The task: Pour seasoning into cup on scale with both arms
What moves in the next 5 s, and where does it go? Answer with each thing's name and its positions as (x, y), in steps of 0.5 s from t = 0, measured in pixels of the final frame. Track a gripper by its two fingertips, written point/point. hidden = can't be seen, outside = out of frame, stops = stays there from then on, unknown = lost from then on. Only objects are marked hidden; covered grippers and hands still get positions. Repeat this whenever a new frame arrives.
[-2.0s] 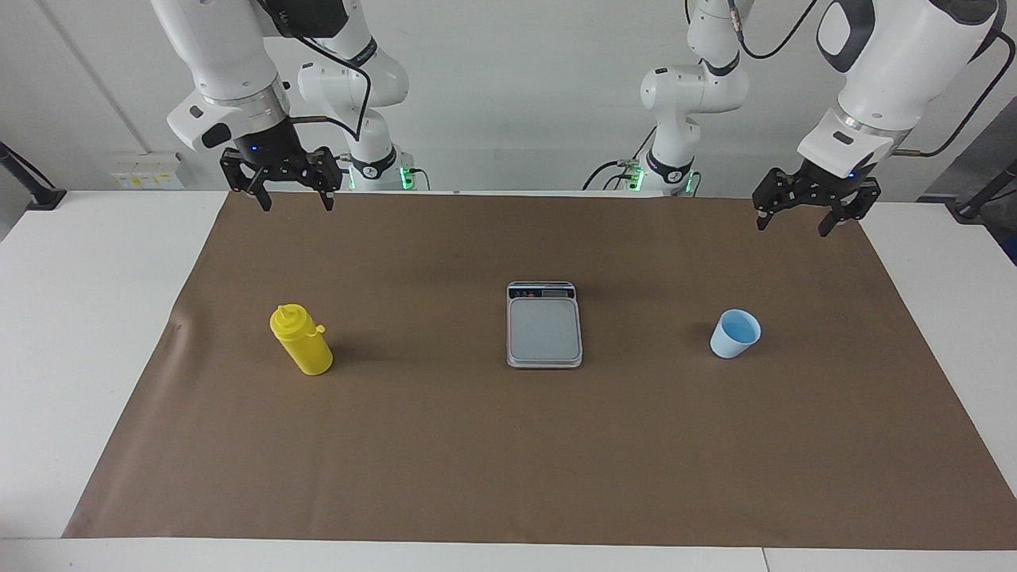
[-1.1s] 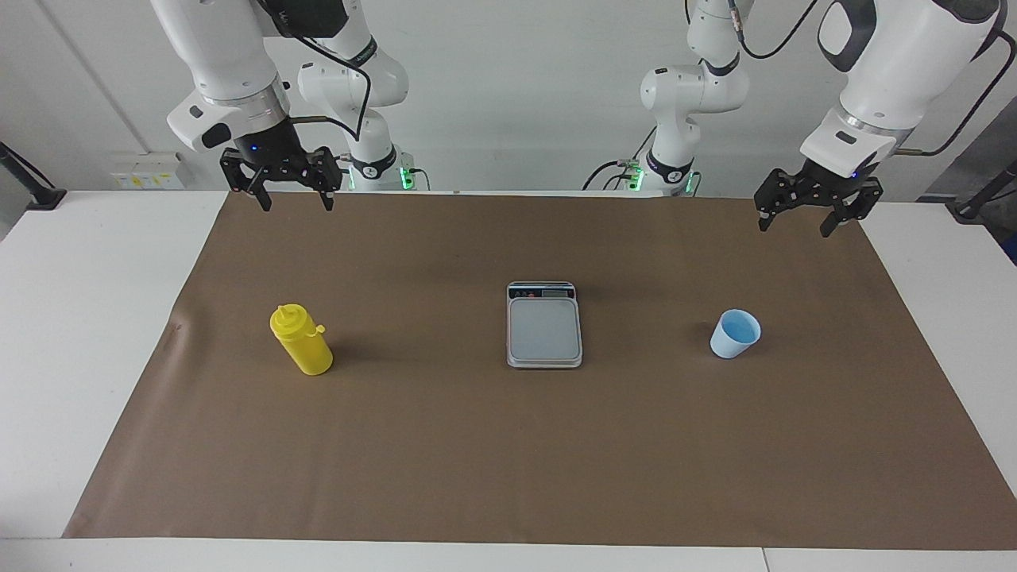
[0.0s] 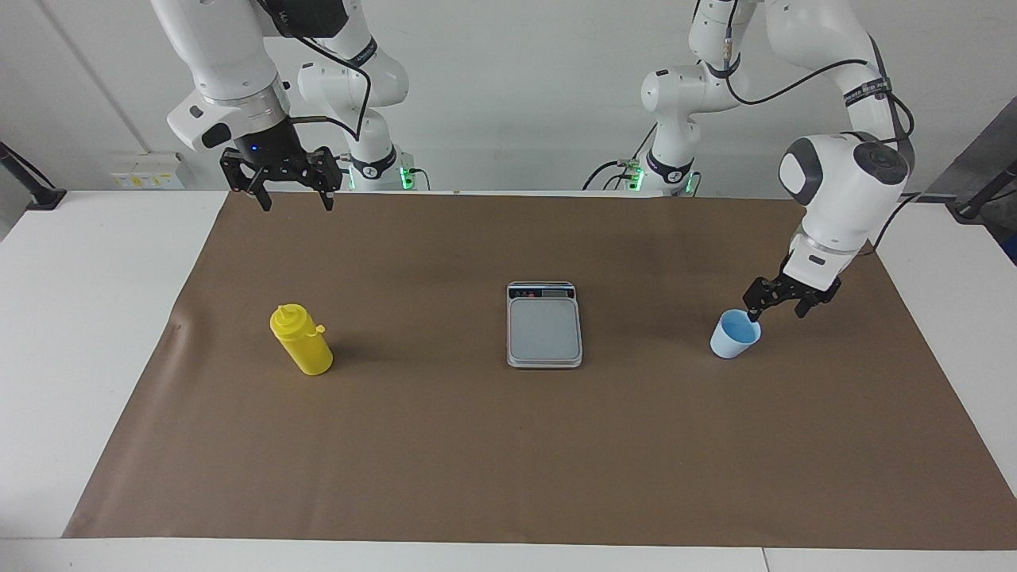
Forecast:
light blue cup: (734, 334) (734, 334) (736, 336) (745, 335) (704, 326) (621, 312) (568, 300) (555, 305) (549, 313) stops
robot's left gripper: (757, 319)/(800, 314) (741, 337)/(781, 329) (748, 341)/(762, 338) (762, 336)/(764, 336) (733, 329)/(735, 328) (642, 314)/(644, 313) (582, 297)/(584, 297) (567, 305)/(568, 304) (563, 312)/(565, 311) (556, 315)/(562, 313) (576, 314)/(614, 303)

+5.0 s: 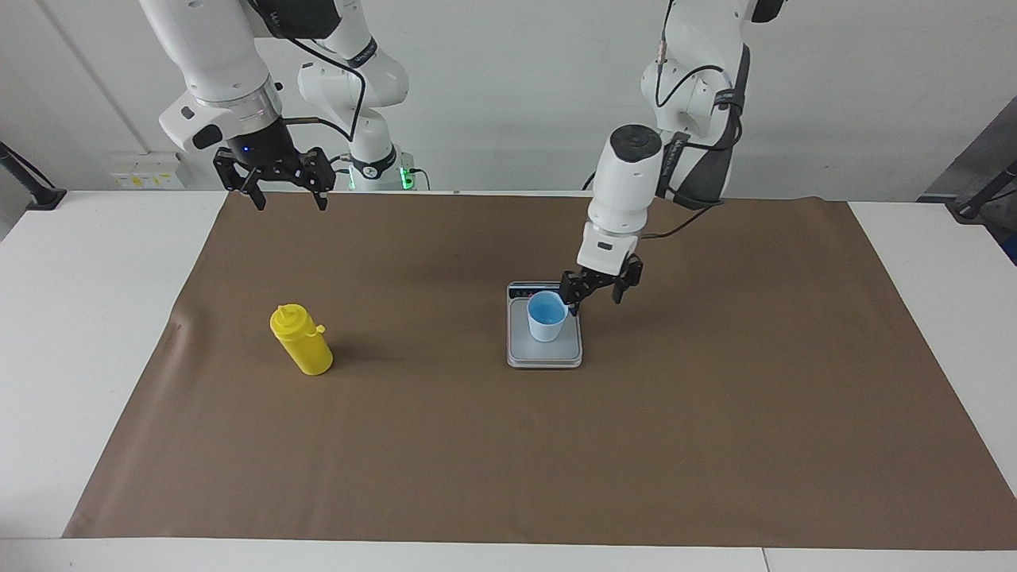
yellow squeeze bottle: (302, 340) (302, 340) (302, 340) (302, 340) (302, 340) (302, 340) (303, 339) (316, 340) (353, 341) (403, 341) (446, 335)
robot's left gripper: (576, 314)/(614, 303) (676, 303)/(722, 295) (733, 278)/(785, 278) (760, 256)/(815, 258) (767, 232)/(824, 235) (773, 225)/(830, 228) (777, 218)/(833, 221) stops
robot's right gripper: (264, 205)/(321, 206) (261, 206)/(314, 212) (259, 246)/(273, 275) (273, 302)/(264, 338) (298, 321)/(286, 357) (312, 328)/(300, 364) (314, 328)/(306, 354) (314, 332)/(305, 356) (363, 335)/(354, 358) (413, 335)/(406, 358) (450, 330)/(447, 351)

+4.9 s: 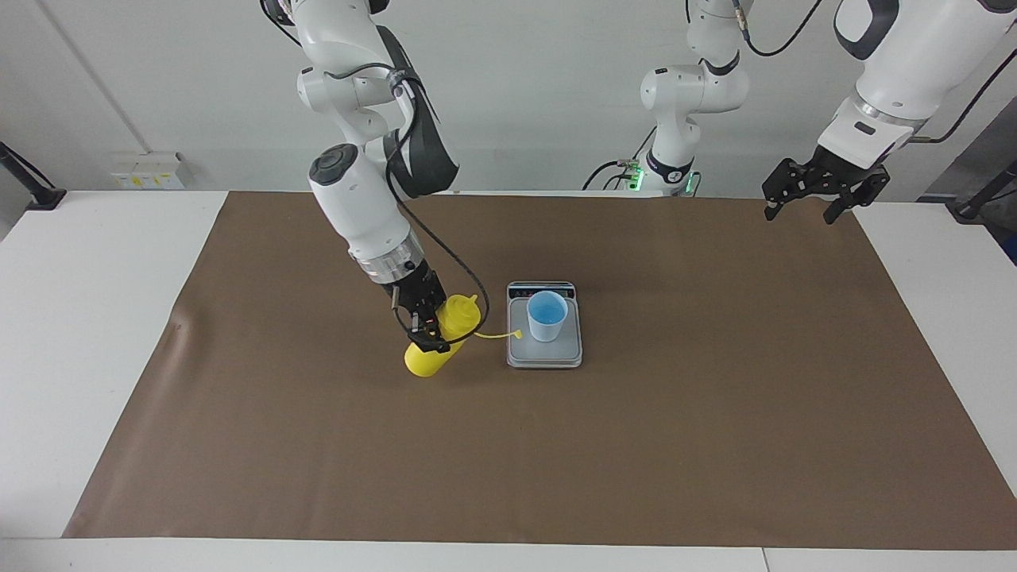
yellow squeeze bottle: (442, 335) (468, 335) (484, 342) (484, 350) (481, 349) (476, 341) (473, 333) (470, 330) (467, 337) (454, 332) (442, 327)
robot's right gripper: (447, 330)/(444, 352) (470, 330)/(470, 350) (485, 338)/(490, 355) (482, 347)/(492, 363) (479, 345)/(491, 360) (474, 338)/(489, 353) (471, 329)/(487, 344) (468, 325)/(485, 340) (466, 332)/(483, 347) (462, 333)/(476, 348) (441, 322)/(446, 340)

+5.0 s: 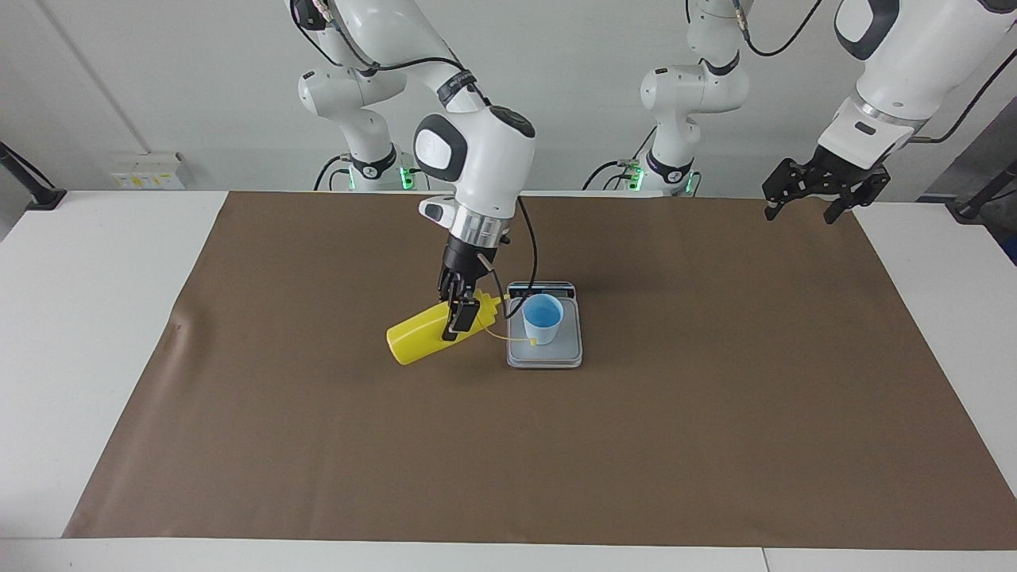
yellow squeeze bottle: (442, 327) (410, 325) (376, 324) (334, 320) (304, 322) (297, 330) (296, 338) (294, 345) (295, 355) stops
robot's right gripper: (441, 322)/(446, 340) (421, 316)/(418, 337) (381, 318)/(372, 342) (347, 312)/(337, 336) (313, 316)/(300, 338) (311, 322)/(299, 344) (309, 330)/(298, 352) (309, 338)/(296, 359) (313, 346)/(294, 374) (295, 331)/(269, 369) (275, 322)/(255, 359)

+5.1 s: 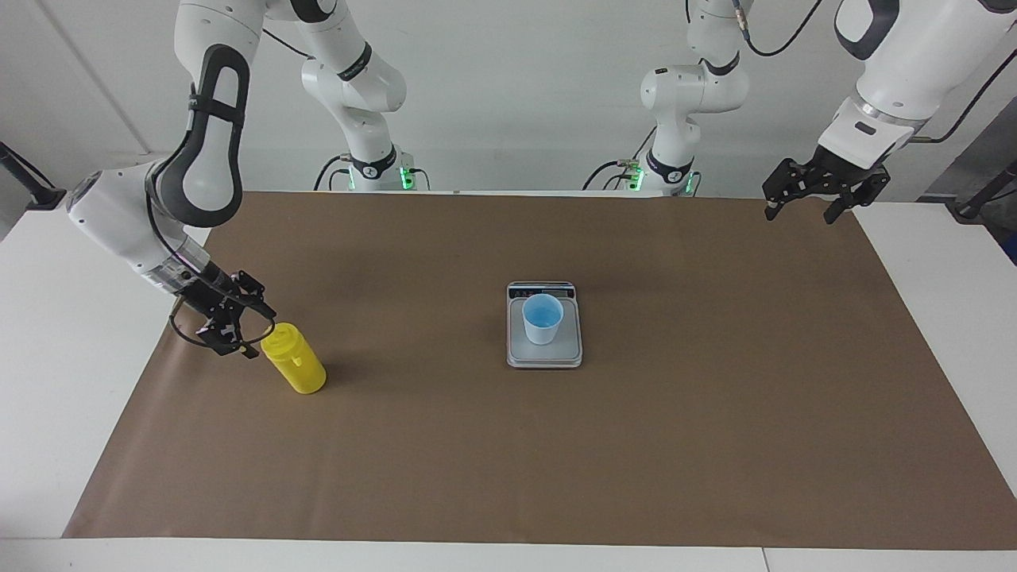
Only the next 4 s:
robot's right gripper: (271, 318)/(256, 354) (271, 307)/(279, 335) (264, 306)/(279, 331) (260, 288)/(288, 304) (273, 262)/(315, 271) (260, 233)/(312, 241) (272, 224)/(325, 230) stops

